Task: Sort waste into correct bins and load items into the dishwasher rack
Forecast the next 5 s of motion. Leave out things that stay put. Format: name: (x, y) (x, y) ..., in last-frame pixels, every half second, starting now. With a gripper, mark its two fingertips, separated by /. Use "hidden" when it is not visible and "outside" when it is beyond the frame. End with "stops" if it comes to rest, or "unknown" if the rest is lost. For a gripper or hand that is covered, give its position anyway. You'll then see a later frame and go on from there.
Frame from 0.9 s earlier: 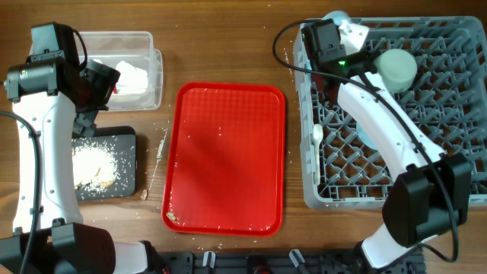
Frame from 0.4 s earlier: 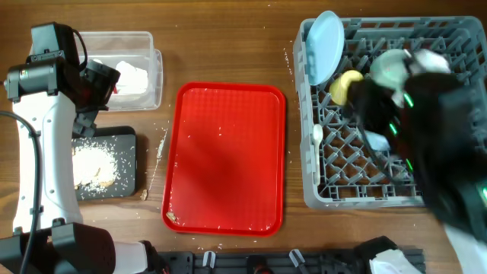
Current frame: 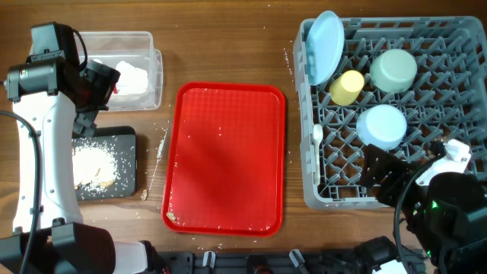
robot's left gripper: (94, 122)/(111, 84) (93, 122)/(111, 84) (93, 122)/(111, 84) (94, 122)/(111, 84) (93, 122)/(111, 84) (93, 122)/(111, 84) (93, 123)/(112, 84) (109, 131)/(135, 99) (140, 126)/(170, 108) (142, 148)/(175, 139) (140, 152)/(173, 147)
robot's right gripper: (368, 147)/(410, 163) (368, 154)/(408, 171) (336, 130)/(375, 126) (344, 139)/(382, 133) (346, 142)/(389, 137) (351, 141)/(394, 137) stops

